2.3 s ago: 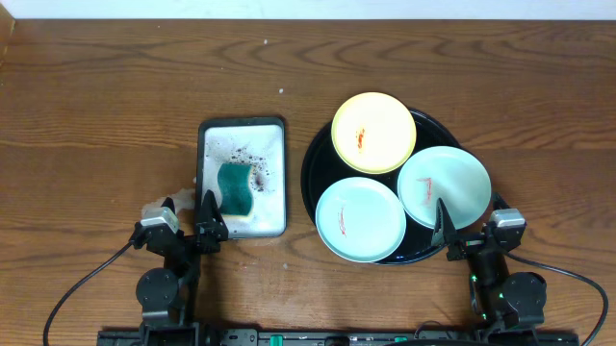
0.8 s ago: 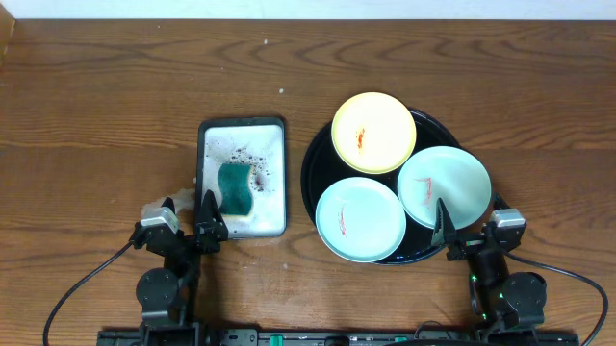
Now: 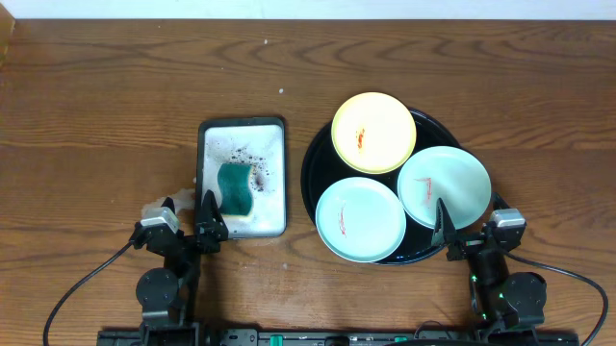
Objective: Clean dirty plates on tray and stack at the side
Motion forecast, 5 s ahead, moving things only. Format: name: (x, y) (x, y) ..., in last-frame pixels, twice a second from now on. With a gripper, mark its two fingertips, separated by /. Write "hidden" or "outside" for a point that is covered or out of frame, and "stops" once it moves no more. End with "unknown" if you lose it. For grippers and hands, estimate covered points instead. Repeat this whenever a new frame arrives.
robot's left gripper: (172, 199)/(209, 193) (172, 199)/(209, 193) (172, 199)/(209, 193) (172, 199)/(209, 193) (172, 199)/(209, 193) (176, 199)/(213, 193) (187, 187)/(225, 185) (198, 179)/(236, 169) (212, 201)/(254, 194) (213, 194)/(247, 188) (231, 193)/(237, 192)
robot's right gripper: (440, 200)/(490, 195) (440, 200)/(490, 195) (440, 200)/(490, 195) (440, 200)/(490, 195) (440, 200)/(490, 195) (437, 199)/(488, 190) (436, 201)/(488, 188) (431, 166)/(482, 159) (394, 203)/(425, 200) (386, 208)/(416, 206) (388, 218)/(420, 216)

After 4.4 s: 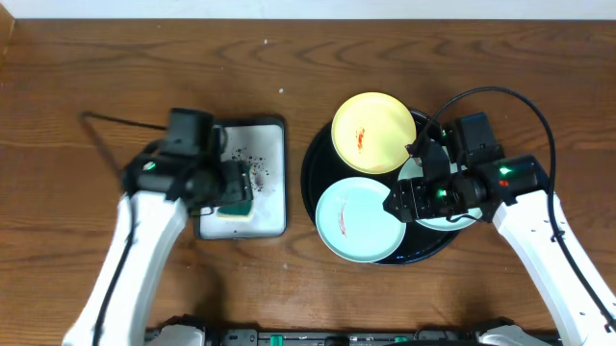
green sponge: (236, 189) (237, 194) (239, 199) (233, 198) (227, 196) (247, 193) (292, 185) (348, 197) (347, 204) (342, 195) (340, 196)
mint green plate: (360, 219) (360, 219) (360, 219) (360, 219) (360, 219) (356, 210) (359, 206) (360, 209) (359, 208) stops
yellow plate: (373, 133) (373, 133) (373, 133) (373, 133) (373, 133) (375, 130) (380, 124) (380, 124) (381, 124) (385, 125) (387, 125)
robot's left gripper: (212, 191)/(248, 184) (223, 193)/(242, 189) (219, 198)/(241, 193) (232, 200)/(233, 199) (222, 191)/(224, 190) (233, 191)/(235, 190) (291, 178)/(293, 178) (356, 198)/(358, 198) (333, 202)/(335, 202) (356, 190)/(358, 189) (375, 207)/(377, 207)
robot's right gripper: (386, 207)/(415, 204) (388, 218)/(419, 216) (388, 224)/(421, 225) (391, 226)/(422, 227) (392, 229)/(404, 231) (399, 206)/(399, 206) stops

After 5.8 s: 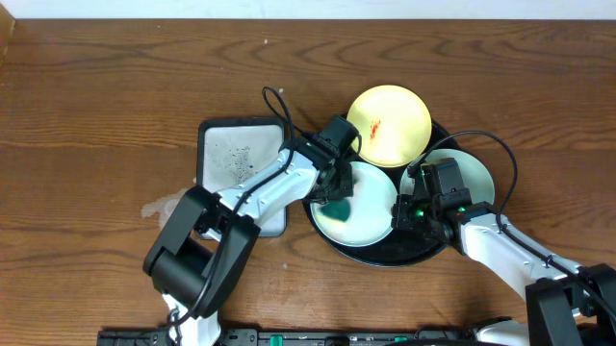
green sponge: (336, 197) (368, 207) (336, 205) (306, 183) (259, 189) (240, 191) stops
mint green plate: (354, 204) (356, 207) (357, 207) (358, 206) (371, 201) (383, 198) (374, 192) (372, 179) stops
robot's left gripper: (339, 192)/(340, 192) (376, 205)/(378, 205) (326, 201)/(328, 201) (292, 169)/(295, 169) (227, 176)/(234, 175) (213, 172)/(246, 164) (208, 174)/(248, 164) stops
robot's right gripper: (395, 212)/(395, 212) (397, 212)/(397, 212) (397, 212)/(397, 212) (397, 213)/(397, 213) (419, 204)/(419, 204) (425, 188)/(425, 188) (408, 187)/(408, 187) (405, 174)/(405, 174) stops

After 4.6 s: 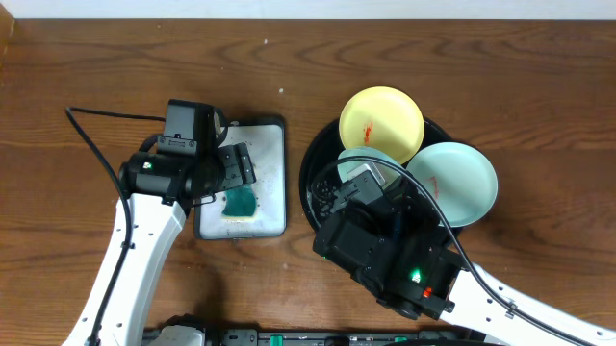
mint green plate: (373, 180) (377, 180) (384, 181) (385, 183) (385, 184) (380, 184) (413, 171) (533, 144) (554, 166) (542, 175) (542, 175)
robot's right gripper: (408, 175)/(408, 175) (411, 176)/(411, 176) (417, 176)/(417, 176) (417, 178)/(417, 178) (417, 179)/(417, 179) (413, 177)/(413, 177) (454, 163)/(454, 163) (588, 165)/(588, 165) (584, 202)/(584, 202) (563, 155)/(582, 177) (495, 176)/(518, 186)

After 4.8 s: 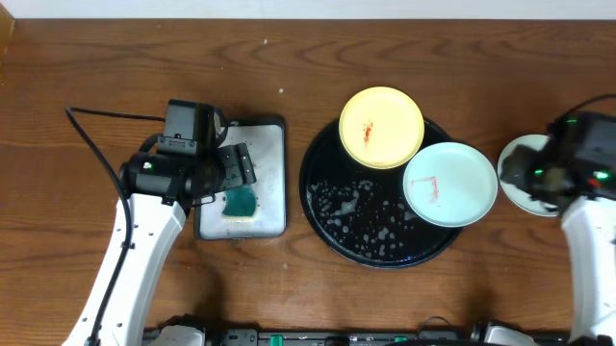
green sponge: (240, 191) (240, 191) (240, 191) (240, 191) (241, 192) (241, 194) (241, 199) (239, 203) (263, 198) (323, 197) (370, 215)
mint green plate: (450, 185) (450, 189) (417, 199) (377, 211) stops
robot's left gripper: (208, 174)/(248, 165) (208, 174)/(248, 165) (208, 174)/(248, 165) (208, 175)/(248, 165) (218, 188)/(253, 180) (240, 197)/(242, 197) (224, 200)/(249, 195) (238, 201)/(240, 200) (254, 179)/(257, 179) (329, 187)/(331, 188) (375, 209)/(377, 209)
robot's right gripper: (504, 164)/(529, 176) (494, 199)/(494, 199) (475, 209)/(475, 209) (410, 217)/(419, 219) (417, 192)/(435, 191) (420, 208)/(433, 206) (420, 210)/(434, 208) (423, 213)/(438, 212) (422, 209)/(433, 209) (413, 206)/(418, 207) (413, 209)/(413, 209)

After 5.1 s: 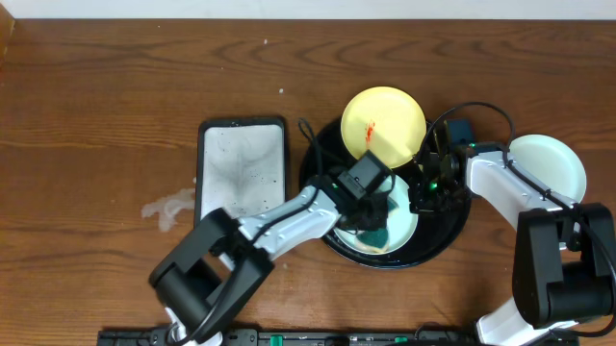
green sponge: (376, 222) (350, 210) (370, 194) (362, 199) (354, 203) (348, 204) (345, 202) (342, 201) (308, 200) (274, 199) (246, 198)
mint green plate: (373, 211) (367, 210) (372, 206) (370, 208) (368, 210) (367, 211) (365, 210) (364, 209) (369, 209) (374, 209) (381, 202)
yellow plate: (383, 128) (391, 129) (403, 128) (405, 128) (406, 129) (408, 129) (410, 130) (412, 131) (408, 130) (404, 129) (400, 129)
robot's left gripper: (377, 218)/(379, 218) (332, 204)/(334, 205) (373, 189)/(375, 189) (381, 203)/(384, 203) (331, 200)/(333, 201) (377, 202)/(379, 202) (377, 222)/(379, 222) (327, 196)/(329, 196) (303, 172)/(306, 172) (238, 188)/(249, 186) (220, 177)/(254, 170)
robot's right gripper: (413, 210)/(413, 210) (408, 214)/(408, 214) (412, 214)/(412, 214) (412, 214)/(412, 214) (408, 215)/(408, 215) (411, 215)/(411, 215) (412, 215)/(412, 215) (407, 216)/(407, 216) (410, 215)/(410, 215) (409, 214)/(409, 214) (425, 195)/(425, 195)

